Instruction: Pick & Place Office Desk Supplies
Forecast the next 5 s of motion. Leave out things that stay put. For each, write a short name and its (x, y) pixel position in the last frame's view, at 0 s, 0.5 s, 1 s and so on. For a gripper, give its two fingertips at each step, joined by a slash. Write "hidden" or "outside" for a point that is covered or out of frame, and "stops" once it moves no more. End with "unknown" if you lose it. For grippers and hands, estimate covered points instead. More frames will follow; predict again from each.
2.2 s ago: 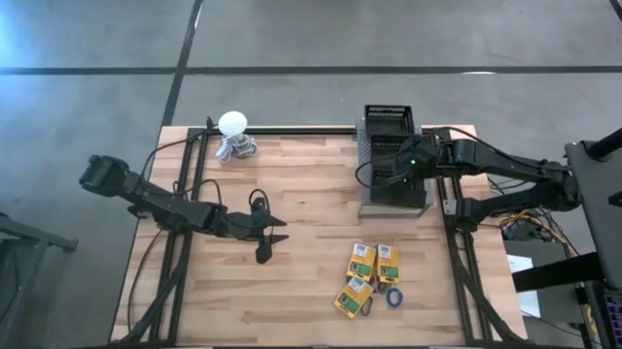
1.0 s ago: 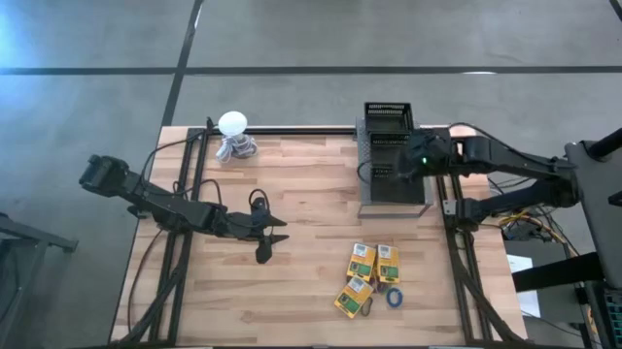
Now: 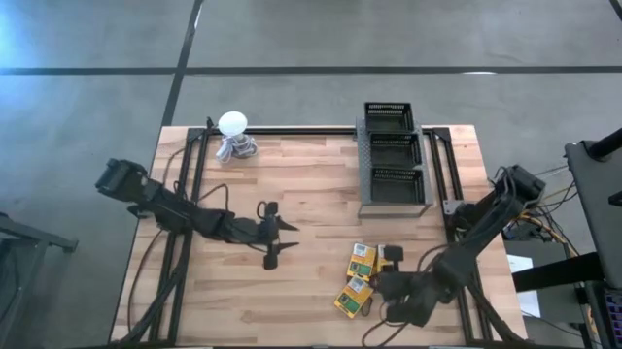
yellow crayon box: (362, 261) (362, 261) (360, 260) (355, 260) (350, 259) (347, 256) (348, 257) (346, 259) (336, 253) (326, 250) (322, 250)
robot's left gripper: (299, 231)/(299, 244) (321, 240)/(319, 253) (322, 244)/(320, 257) (323, 245)/(320, 258) (326, 246)/(321, 261) (336, 249)/(332, 265) (340, 249)/(338, 263) (342, 252)/(340, 266) (337, 256)/(337, 258) (317, 247)/(317, 249) (317, 247)/(316, 249)
robot's right gripper: (370, 287)/(370, 280) (362, 285)/(362, 271) (367, 280)/(368, 268) (367, 272)/(367, 271) (357, 263)/(357, 263) (350, 256)/(350, 256) (351, 258)/(351, 258) (349, 257)/(349, 257) (350, 257)/(351, 257) (341, 261)/(345, 249) (327, 256)/(330, 247)

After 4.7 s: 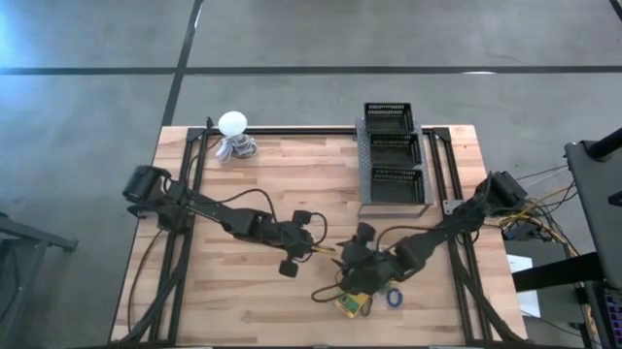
yellow crayon box: (322, 250) (322, 250) (321, 251) (319, 240) (318, 237) (319, 237) (320, 237) (322, 228) (314, 226) stops
robot's left gripper: (317, 247)/(316, 249) (317, 246)/(316, 250) (302, 234)/(298, 245) (288, 222)/(286, 237) (303, 223)/(301, 242) (311, 232)/(305, 252) (309, 240)/(308, 242) (308, 225)/(308, 227) (300, 226)/(300, 228) stops
robot's right gripper: (332, 259)/(337, 245) (327, 255)/(328, 249) (323, 252)/(323, 251) (328, 246)/(328, 244) (327, 240)/(327, 239) (328, 240)/(328, 239) (327, 243)/(328, 239) (344, 242)/(352, 230) (348, 246)/(353, 229) (326, 223)/(327, 205) (337, 234)/(338, 218)

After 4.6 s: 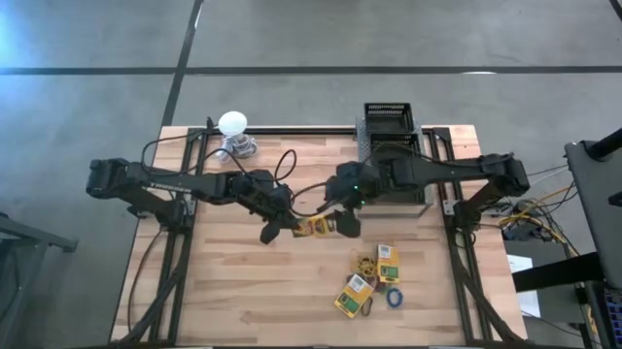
yellow crayon box: (314, 226) (316, 228) (318, 230) (321, 231) (324, 231) (351, 181) (384, 118) (384, 113) (383, 115) stops
robot's left gripper: (299, 225)/(299, 227) (300, 228)/(299, 230) (305, 228)/(304, 230) (310, 227)/(309, 229) (313, 215)/(308, 227) (304, 214)/(302, 228) (300, 219)/(298, 233) stops
robot's right gripper: (326, 220)/(326, 204) (340, 240)/(342, 224) (330, 239)/(330, 226) (324, 233)/(324, 229) (331, 230)/(331, 229) (358, 176)/(358, 175) (391, 107)/(391, 106) (383, 107)/(384, 106) (381, 111)/(382, 111) (384, 115)/(386, 114) (385, 113)/(391, 112)

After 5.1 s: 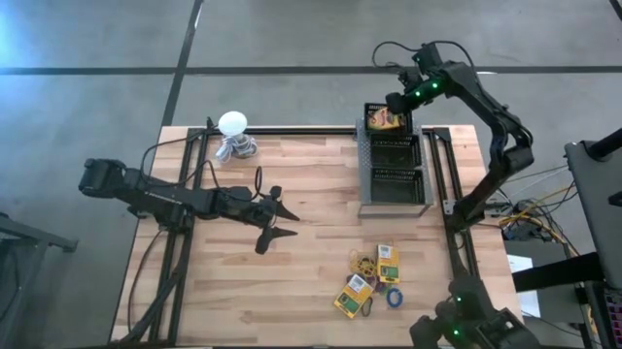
blue hair tie: (395, 298) (395, 298) (395, 298) (395, 298) (395, 298) (395, 298) (388, 301) (376, 305) (354, 272) (375, 192) (396, 145)
robot's left gripper: (300, 221)/(297, 234) (300, 220)/(297, 233) (300, 221)/(297, 234) (303, 222)/(301, 235) (314, 229)/(313, 242) (325, 250)/(322, 262) stops
robot's right gripper: (386, 110)/(392, 109) (400, 99)/(407, 95) (384, 166)/(388, 158) (403, 283)/(403, 277) (400, 295)/(405, 284) (395, 295)/(399, 286) (401, 295)/(402, 292) (388, 305)/(388, 305) (348, 274)/(348, 273) (373, 156)/(373, 156) (392, 143)/(392, 143)

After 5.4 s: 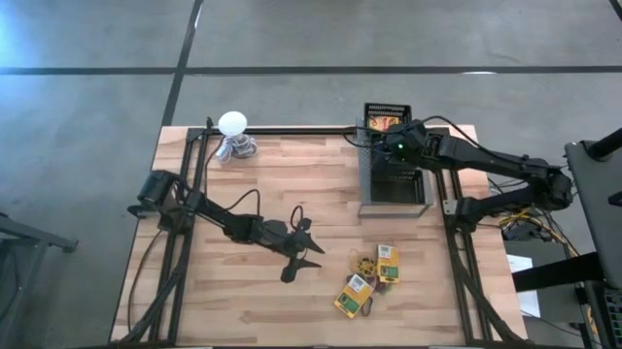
yellow crayon box: (388, 264) (388, 264) (388, 264) (388, 264) (388, 264) (388, 264) (388, 264) (383, 260) (378, 256) stops
yellow rubber band: (365, 266) (365, 266) (365, 266) (365, 266) (365, 266) hidden hidden (357, 242) (360, 224) (379, 187) (385, 184)
robot's right gripper: (382, 144)/(382, 144) (375, 147)/(379, 144) (375, 156)/(381, 148) (373, 267)/(374, 259) (366, 280)/(368, 274) (364, 271)/(365, 266) (366, 269)/(366, 269) (355, 244)/(355, 244) (357, 209)/(357, 209) (384, 171)/(384, 171) (392, 172)/(392, 172)

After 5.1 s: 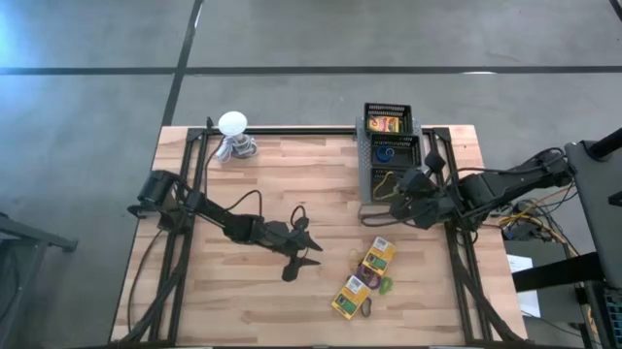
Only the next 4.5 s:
robot's left gripper: (322, 251)/(320, 264) (322, 251)/(320, 264) (322, 251)/(320, 263) (322, 251)/(320, 263) (322, 251)/(320, 263) (323, 251)/(321, 263) (329, 250)/(326, 263) (329, 251)/(325, 264) (324, 268)/(318, 281) (326, 259)/(322, 273)
robot's right gripper: (393, 174)/(393, 174) (406, 179)/(406, 179) (406, 175)/(414, 168) (352, 265)/(352, 255) (351, 326)/(347, 311) (342, 328)/(341, 311) (344, 318)/(345, 306) (349, 303)/(349, 303) (337, 280)/(337, 280) (329, 268)/(329, 268)

